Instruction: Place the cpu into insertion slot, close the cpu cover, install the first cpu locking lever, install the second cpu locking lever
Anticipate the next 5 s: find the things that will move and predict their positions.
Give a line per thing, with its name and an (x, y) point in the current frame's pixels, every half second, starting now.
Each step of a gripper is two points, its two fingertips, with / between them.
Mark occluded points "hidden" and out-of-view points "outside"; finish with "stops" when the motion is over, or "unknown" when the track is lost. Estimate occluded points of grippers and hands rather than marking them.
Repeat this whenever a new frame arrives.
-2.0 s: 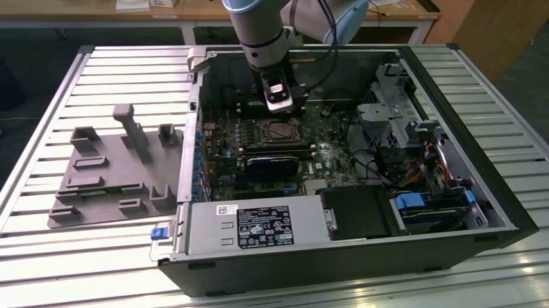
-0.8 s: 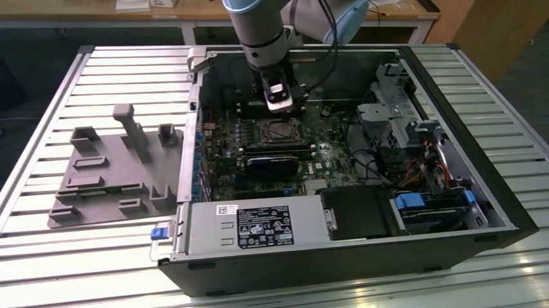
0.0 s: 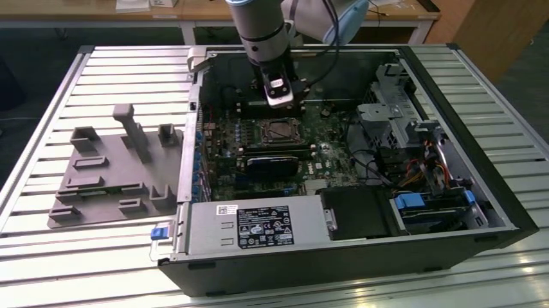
gripper: (287, 116)/(287, 116) (287, 114)/(287, 114) (288, 111)/(288, 111) (288, 111)/(288, 111) (288, 111)/(288, 111) (286, 114)/(286, 114) (284, 117)/(283, 117) (279, 118)/(279, 118) (278, 120)/(278, 120) (278, 123)/(278, 123) (279, 125)/(279, 125)

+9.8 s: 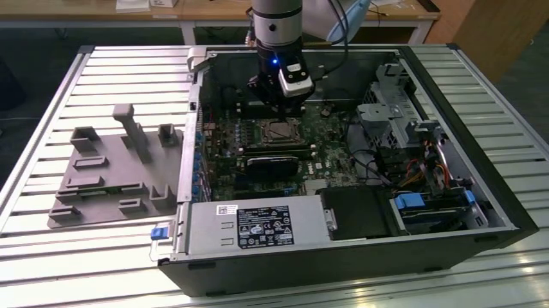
gripper: (283, 123)/(283, 123) (283, 124)/(283, 124) (284, 127)/(284, 127) (284, 129)/(284, 129) (285, 129)/(285, 129) (285, 130)/(285, 130) (286, 133)/(286, 133) (286, 136)/(286, 136) (286, 138)/(286, 138) (283, 140)/(283, 140) (281, 140)/(281, 140)

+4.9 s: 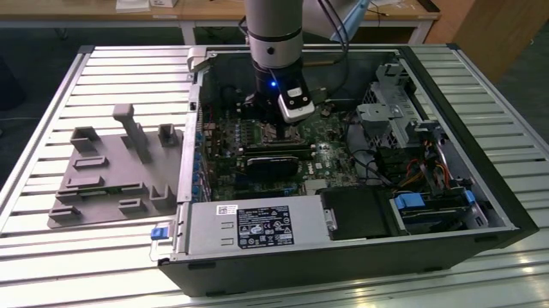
gripper: (282, 140)/(281, 140) (279, 140)/(279, 140) (277, 140)/(276, 140) (276, 140)/(276, 140) (276, 139)/(276, 139) (275, 140)/(274, 140) (274, 141)/(273, 141) (272, 142)/(272, 142) stops

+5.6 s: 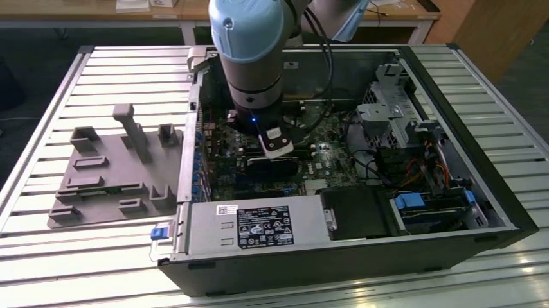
gripper: (265, 145)/(265, 145) (264, 144)/(264, 144) (263, 145)/(263, 145) (262, 145)/(262, 145) (262, 145)/(262, 145) (262, 144)/(262, 144) (262, 139)/(262, 139) (263, 136)/(262, 136) (265, 137)/(264, 137) (269, 138)/(269, 138) (275, 138)/(275, 138)

